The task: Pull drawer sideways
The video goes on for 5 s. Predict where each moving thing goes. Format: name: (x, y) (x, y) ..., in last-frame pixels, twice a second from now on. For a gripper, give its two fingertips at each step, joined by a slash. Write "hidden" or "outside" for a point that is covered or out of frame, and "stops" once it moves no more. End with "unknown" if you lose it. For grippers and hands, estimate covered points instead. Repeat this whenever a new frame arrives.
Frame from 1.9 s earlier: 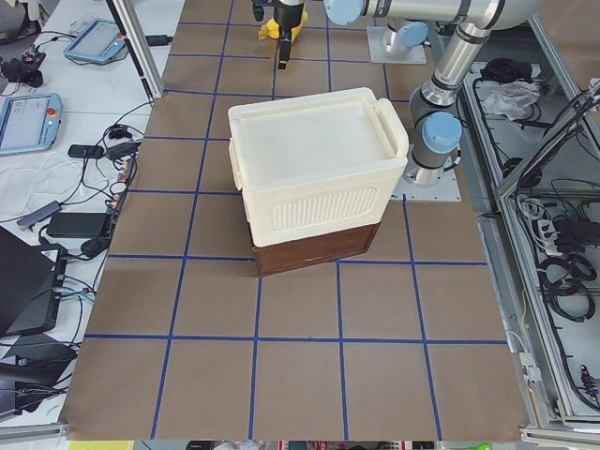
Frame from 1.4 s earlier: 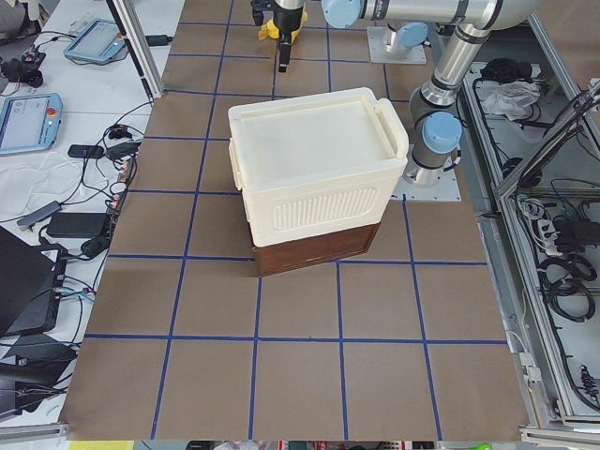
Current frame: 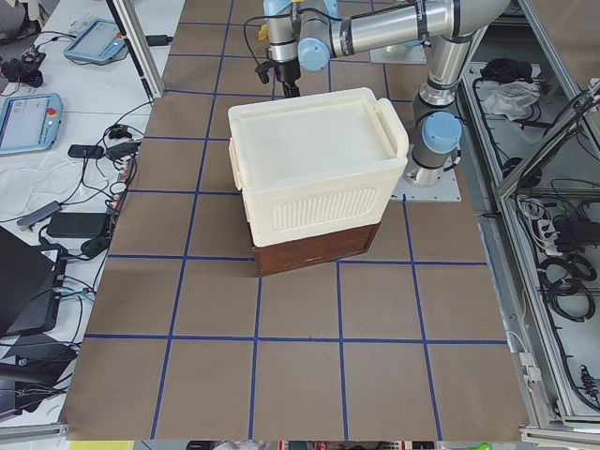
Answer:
black two-finger gripper: (293, 112)/(289, 106) (290, 124)/(286, 118) (287, 137)/(283, 130) (285, 145)/(281, 137) (283, 148)/(280, 140) (281, 151)/(278, 143) (281, 153)/(278, 145) stops

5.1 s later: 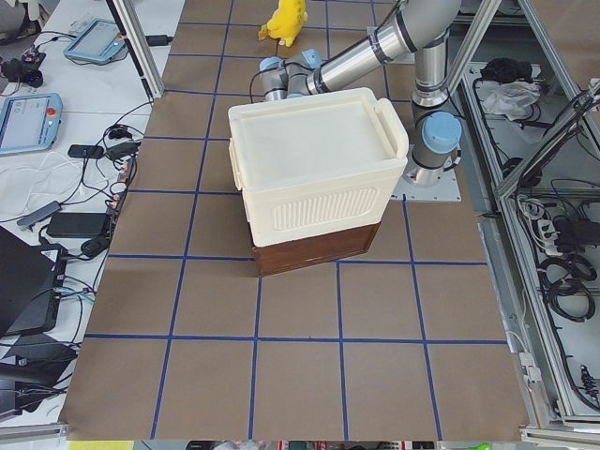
black two-finger gripper: (279, 152)/(279, 149) (279, 152)/(279, 149) (279, 151)/(279, 148) (278, 150)/(278, 147) (278, 148)/(278, 146) (278, 141)/(278, 138) (278, 135)/(278, 133) (278, 131)/(278, 128) (279, 130)/(278, 125) (279, 128)/(278, 122) (279, 125)/(278, 119)

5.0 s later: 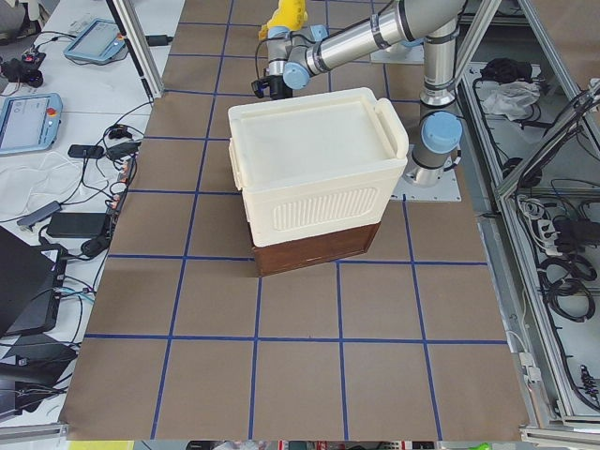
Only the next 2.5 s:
black two-finger gripper: (279, 126)/(278, 119) (277, 104)/(277, 97) (281, 83)/(282, 77) (286, 67)/(287, 61) stops

